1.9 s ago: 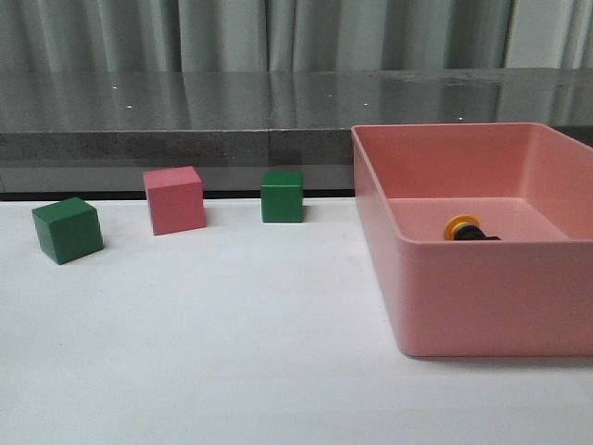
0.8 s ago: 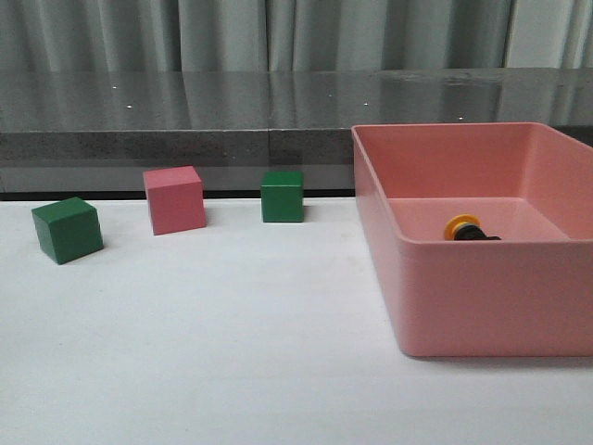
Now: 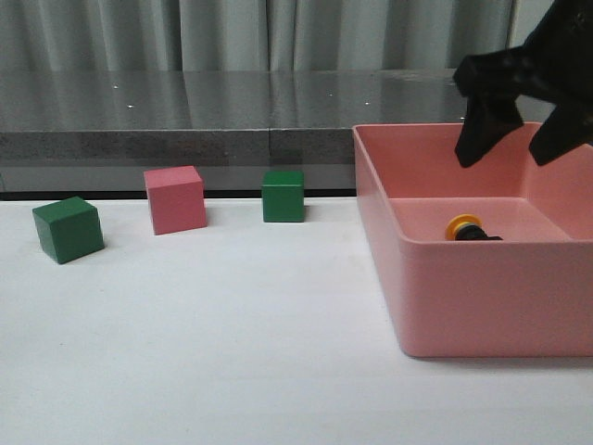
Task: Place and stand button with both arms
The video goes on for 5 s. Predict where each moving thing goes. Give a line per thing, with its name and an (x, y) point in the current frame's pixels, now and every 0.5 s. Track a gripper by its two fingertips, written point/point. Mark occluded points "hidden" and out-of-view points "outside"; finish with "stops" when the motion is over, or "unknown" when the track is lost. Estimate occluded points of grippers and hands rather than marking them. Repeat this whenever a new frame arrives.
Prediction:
yellow-capped push button: (476, 238) (476, 238) (471, 228) (359, 57) (179, 185) (182, 241) (184, 275) stops
robot's right gripper: (467, 158)/(527, 159) (450, 240)/(507, 237) (455, 250)/(494, 248) (344, 73)/(378, 71) (185, 204)/(203, 183) (182, 293)/(198, 267) (160, 231)/(191, 197) outside outside outside outside

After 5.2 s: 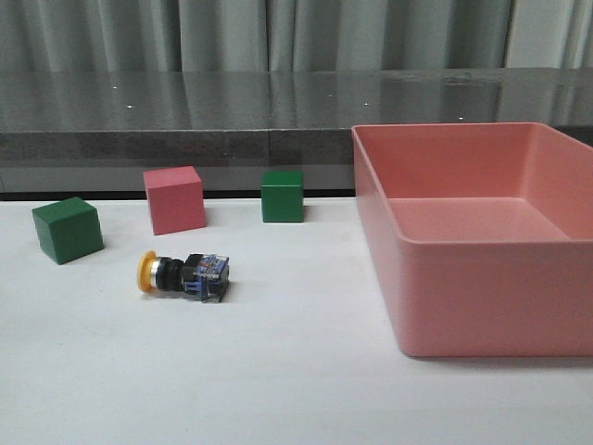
yellow-capped push button: (184, 275) (184, 275) (184, 275) (184, 275) (184, 275) (184, 275) (184, 275) (180, 265) (158, 207) (136, 167) (139, 222)
robot's left gripper: outside outside outside (87, 135)/(98, 157) (125, 155)/(127, 192) (178, 243)/(171, 286) (166, 266)/(161, 306) (175, 284)/(172, 308) (136, 180)/(141, 194) (100, 171)/(87, 192) (133, 211)/(110, 234)

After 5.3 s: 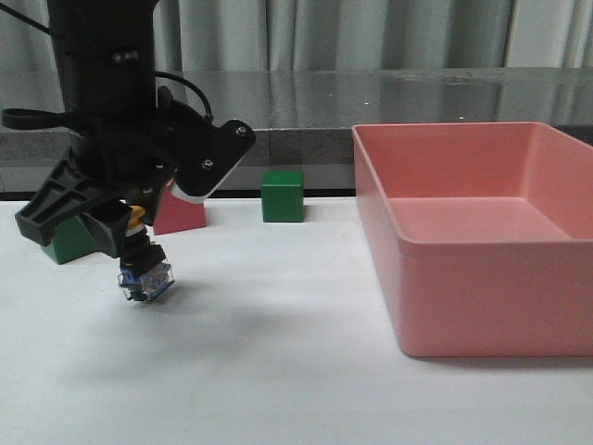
yellow-capped push button: (141, 254) (140, 262) stops
robot's left gripper: (141, 228)/(118, 250) (157, 217)/(118, 256) (77, 195)/(42, 236) outside outside outside stops

